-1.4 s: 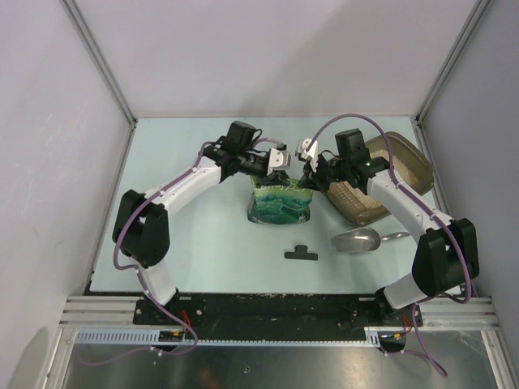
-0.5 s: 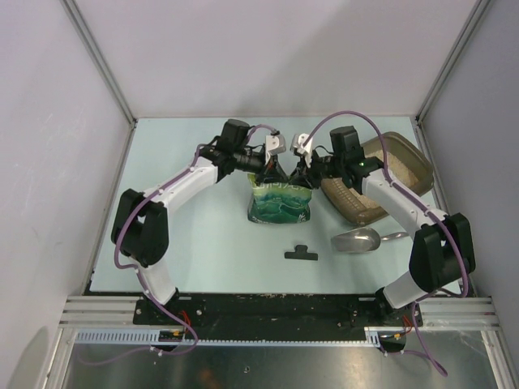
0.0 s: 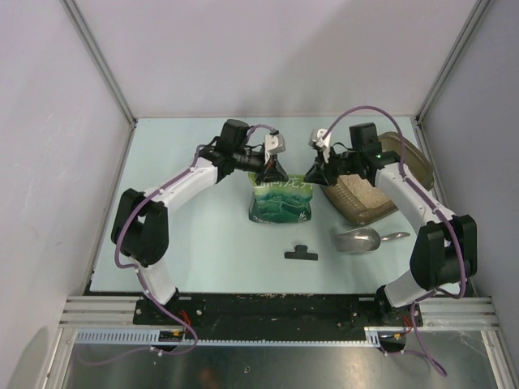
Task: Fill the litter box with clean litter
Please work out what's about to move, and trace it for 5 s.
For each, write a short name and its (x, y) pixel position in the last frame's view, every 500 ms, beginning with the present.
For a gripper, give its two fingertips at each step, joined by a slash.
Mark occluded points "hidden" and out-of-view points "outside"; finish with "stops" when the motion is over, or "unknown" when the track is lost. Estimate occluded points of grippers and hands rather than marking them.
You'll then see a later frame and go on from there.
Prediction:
green litter bag: (281, 199) (280, 198) (280, 197) (277, 195) (271, 193) (264, 191) stops
black bag clip: (301, 254) (301, 254) (301, 254) (301, 254) (301, 254) (301, 254) (298, 255) (306, 221) (305, 184) (294, 167) (290, 164)
robot's left gripper: (288, 179)/(288, 179) (287, 177)/(287, 177) (287, 177)/(287, 177) (285, 175)/(285, 175) (273, 170)/(273, 170) (267, 170)/(267, 170) (267, 170)/(267, 170) (269, 171)/(269, 171) (272, 173)/(272, 173) (275, 169)/(276, 171) (281, 165)/(281, 168)
robot's right gripper: (305, 179)/(306, 177) (320, 180)/(324, 172) (313, 243)/(314, 235) (304, 243)/(307, 239) (304, 245)/(308, 242) (303, 249)/(306, 246) (302, 248)/(302, 248) (314, 214)/(314, 214) (310, 180)/(310, 180) (298, 161)/(298, 161) (294, 161)/(294, 161)

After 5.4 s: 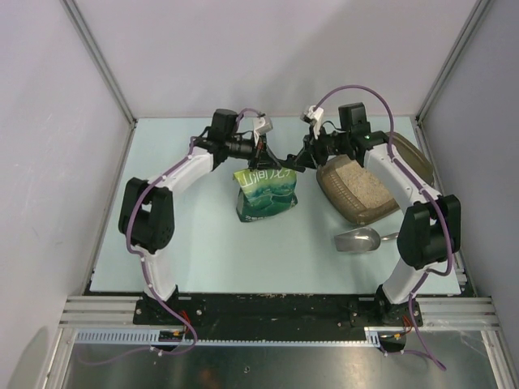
black bag clip: (290, 164) (292, 165) (294, 166) (298, 164) (308, 158) (314, 161) (313, 170) (311, 173) (308, 173) (301, 173) (293, 175)
robot's left gripper: (283, 167)/(283, 167) (285, 169)/(285, 169) (286, 169)/(286, 169) (286, 167)/(286, 172) (286, 168)/(286, 169) (287, 172)/(287, 172) (288, 175)/(288, 175) (289, 176)/(289, 176) (289, 176)/(289, 177) (272, 174)/(272, 180) (268, 179)/(268, 179)
robot's right gripper: (294, 163)/(297, 158) (295, 167)/(297, 154) (298, 172)/(299, 162) (298, 166)/(298, 166) (317, 153)/(317, 153) (321, 156)/(321, 156) (318, 170)/(318, 170) (317, 167)/(317, 167) (314, 169)/(314, 169) (305, 170)/(305, 170) (298, 171)/(298, 171)

